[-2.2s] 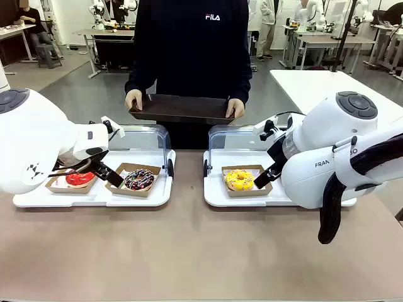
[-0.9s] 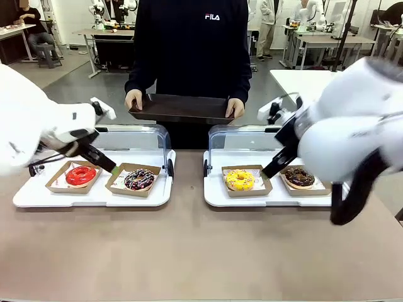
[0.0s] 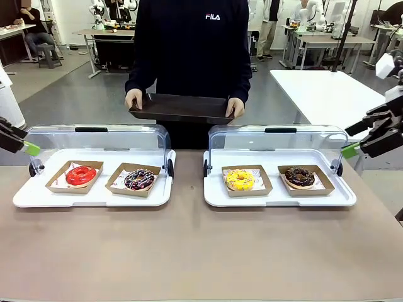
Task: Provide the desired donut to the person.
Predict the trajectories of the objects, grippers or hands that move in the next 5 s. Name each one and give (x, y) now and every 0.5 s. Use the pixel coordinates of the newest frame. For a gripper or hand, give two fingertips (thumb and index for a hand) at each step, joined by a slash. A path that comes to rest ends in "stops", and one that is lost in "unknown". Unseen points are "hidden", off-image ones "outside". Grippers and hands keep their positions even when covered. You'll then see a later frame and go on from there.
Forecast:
dark serving tray: (182, 109) (182, 109) (181, 109) (181, 109) (181, 109) (181, 109) (181, 108) (175, 107) (167, 105) (164, 105) (181, 108)
hand on the left: (140, 108)/(131, 109) (140, 108)/(131, 109) (140, 108)/(130, 109) (140, 108)/(130, 109) (140, 108)/(130, 110) (141, 108)/(130, 110) (141, 103)/(130, 107) (135, 102)/(125, 106) (127, 100)/(117, 104) (124, 99)/(114, 103) (139, 103)/(130, 108)
hand on the right: (227, 116)/(236, 117) (226, 116)/(235, 117) (226, 116)/(235, 117) (226, 116)/(235, 117) (226, 114)/(235, 117) (230, 107)/(235, 117) (249, 106)/(255, 119) (291, 115)/(310, 125) stops
robot's left gripper: (37, 152)/(26, 137) (22, 144)/(12, 129) (20, 141)/(10, 126) stops
robot's right gripper: (348, 134)/(343, 153) (354, 125)/(351, 145) (355, 120)/(353, 141) stops

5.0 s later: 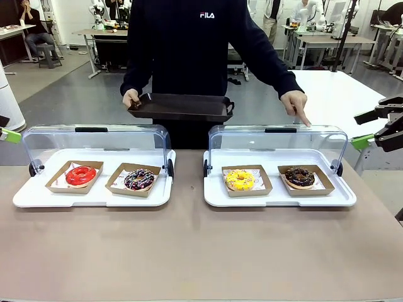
chocolate donut in paper box: (305, 180) (305, 180) (305, 180) (305, 180) (305, 180) (305, 180) (305, 180) (304, 180) (303, 179) (303, 176) (306, 172)
hand on the right: (292, 115)/(310, 125) (292, 115)/(310, 125) (292, 115)/(310, 125) (292, 115)/(310, 125) (292, 115)/(310, 125) (292, 115)/(310, 125) (292, 115)/(310, 125) (292, 115)/(310, 125) (290, 114)/(308, 123) (273, 109)/(288, 113) (231, 107)/(232, 115)
robot's right gripper: (356, 122)/(353, 144) (343, 149)/(345, 170) (348, 185)/(358, 207) (338, 188)/(348, 210) (340, 186)/(350, 208) (332, 177)/(341, 199) (325, 177)/(336, 197) (324, 181)/(332, 196) (324, 190)/(326, 193) (328, 189)/(328, 190) (337, 187)/(338, 187)

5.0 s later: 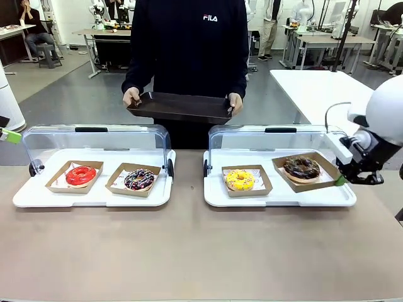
chocolate donut in paper box: (306, 172) (263, 125) (251, 99) (248, 89) (248, 90) (248, 90) (248, 90) (248, 90) (248, 90) (248, 90) (230, 93)
dark serving tray: (179, 108) (179, 108) (179, 108) (180, 108) (180, 108) (181, 109) (183, 111) (185, 112) stops
hand on the left: (139, 101)/(129, 106) (139, 101)/(129, 106) (139, 101)/(129, 106) (139, 101)/(129, 106) (139, 101)/(129, 106) (134, 103)/(124, 110) (132, 107)/(121, 115) (130, 108)/(123, 116) (129, 107)/(124, 116) stops
hand on the right: (231, 107)/(232, 115) (230, 106)/(232, 115) (230, 107)/(232, 115) (231, 107)/(233, 115) (231, 107)/(233, 115) (236, 108)/(239, 115) (242, 110)/(247, 115) (244, 110)/(250, 115) (245, 110)/(252, 116) (246, 109)/(253, 116) (250, 106)/(253, 116)
robot's right gripper: (337, 187)/(338, 187) (297, 139)/(297, 140) (270, 104)/(270, 104) (273, 103)/(273, 104) (272, 104)/(273, 104) (273, 104)/(273, 104) (273, 104)/(273, 104) (273, 104)/(273, 104) (273, 104)/(273, 104) (272, 104)/(272, 104) (239, 105)/(239, 105)

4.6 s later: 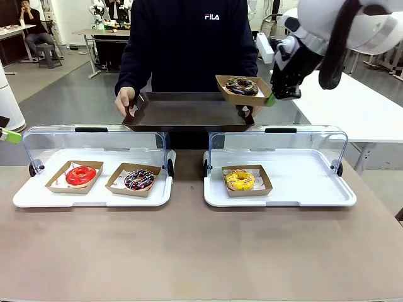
chocolate donut in paper box: (244, 90) (226, 94) (218, 101) (217, 106) (217, 107) (217, 108) (218, 107) (217, 104) (216, 102) (214, 101) (211, 100)
dark serving tray: (188, 112) (188, 112) (188, 112) (188, 112) (188, 112) (188, 112) (189, 112) (188, 108) (187, 105) stops
hand on the left: (127, 105)/(125, 116) (127, 105)/(125, 116) (127, 105)/(125, 116) (127, 105)/(125, 116) (127, 105)/(125, 116) (127, 105)/(125, 116) (128, 104)/(125, 115) (128, 100)/(126, 110) (130, 98)/(127, 107) (135, 99)/(130, 106) (140, 101)/(132, 104)
hand on the right: (246, 109)/(253, 116) (251, 105)/(253, 116) (253, 104)/(253, 116) (253, 104)/(253, 116) (253, 104)/(253, 116) (254, 104)/(253, 116) (254, 104)/(254, 115) (253, 101)/(252, 112) (251, 99)/(250, 108) (245, 99)/(246, 107) (238, 99)/(241, 107)
robot's right gripper: (268, 104)/(268, 104) (237, 106)/(237, 106) (236, 113)/(236, 113) (235, 112)/(236, 117) (235, 108)/(236, 118) (236, 103)/(238, 118) (235, 103)/(238, 118) (235, 103)/(238, 118) (235, 103)/(238, 118) (263, 73)/(266, 91) (317, 100)/(321, 122)

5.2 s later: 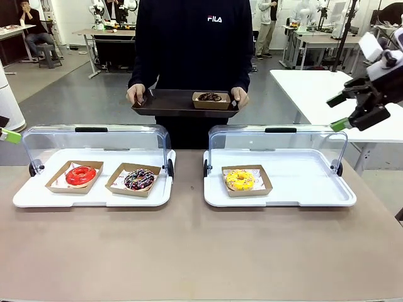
chocolate donut in paper box: (211, 100) (209, 98) (207, 98) (207, 98) (205, 99) (202, 100) (201, 100) (208, 100) (211, 100) stops
dark serving tray: (185, 103) (183, 101) (181, 101) (181, 101) (179, 102) (178, 104) (176, 103) (181, 103) (184, 102) stops
hand on the left: (141, 101)/(133, 104) (140, 101)/(132, 103) (139, 99)/(130, 103) (139, 99)/(130, 103) (137, 99)/(129, 103) (134, 101)/(127, 105) (132, 99)/(124, 104) (137, 98)/(130, 102) (140, 97)/(132, 101) stops
hand on the right: (237, 99)/(240, 107) (232, 103)/(237, 105) (230, 103)/(236, 106) (229, 102)/(235, 106) (235, 106)/(240, 118) (240, 109)/(244, 126) stops
robot's right gripper: (329, 106)/(332, 128) (334, 103)/(338, 123) (332, 102)/(336, 123) (332, 102)/(336, 123) (332, 102)/(336, 123) (332, 102)/(336, 123) (332, 102)/(336, 123) (332, 102)/(336, 123) (323, 103)/(328, 124) (260, 133)/(260, 150) (261, 173)/(262, 190)

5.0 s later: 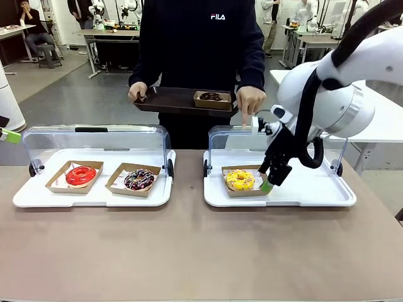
yellow donut in paper box: (246, 181) (246, 181) (246, 181) (245, 180) (244, 180) (244, 180) (245, 175) (246, 160) (248, 145) (248, 135) (247, 134)
hand on the right: (240, 109)/(244, 126) (240, 109)/(244, 126) (240, 109)/(244, 126) (240, 109)/(244, 126) (239, 109)/(244, 126) (239, 109)/(244, 126) (240, 109)/(244, 126) (239, 106)/(244, 122) (239, 100)/(242, 111) (239, 103)/(241, 114) (239, 104)/(241, 115)
robot's right gripper: (261, 173)/(262, 190) (263, 181)/(267, 199) (264, 179)/(269, 198) (262, 177)/(267, 197) (261, 180)/(264, 194) (261, 190)/(262, 193) (263, 188)/(263, 188) (268, 171)/(268, 171) (275, 159)/(275, 159) (276, 152)/(276, 153) (276, 148)/(277, 149)

